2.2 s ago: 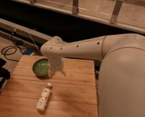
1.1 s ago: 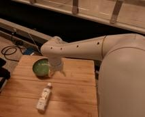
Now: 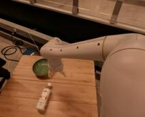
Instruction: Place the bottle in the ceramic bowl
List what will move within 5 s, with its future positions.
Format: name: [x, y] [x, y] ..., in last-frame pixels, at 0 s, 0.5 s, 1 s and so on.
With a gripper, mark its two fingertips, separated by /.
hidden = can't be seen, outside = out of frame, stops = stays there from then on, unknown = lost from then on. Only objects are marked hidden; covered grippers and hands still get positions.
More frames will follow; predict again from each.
robot's right gripper: [51, 77]/[66, 75] [51, 77]/[66, 75] [51, 77]/[65, 75] [49, 76]/[63, 74] [31, 81]/[46, 75] [28, 82]/[43, 77] [34, 87]/[48, 83] [37, 92]/[51, 89] [38, 92]/[52, 88] [42, 91]/[55, 88] [39, 95]/[53, 93]

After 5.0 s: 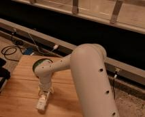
white labeled plastic bottle: [44, 98] [44, 98] [44, 98] [45, 94] [46, 88] [46, 81] [41, 72] [37, 67] [38, 67] [42, 66] [45, 65]
robot's right gripper: [39, 95]/[53, 93] [43, 95]/[48, 94] [45, 94]/[46, 94] [47, 89]/[47, 89] [48, 85]/[49, 85] [47, 79]/[48, 79] [40, 69]/[41, 69] [37, 64]/[38, 64] [37, 63]/[38, 63] [40, 63]/[41, 62] [45, 62]/[46, 62]

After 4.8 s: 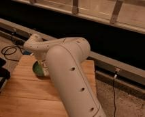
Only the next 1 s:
robot's right gripper: [45, 62]/[46, 62] [43, 63]/[48, 61] [39, 65]/[52, 59]

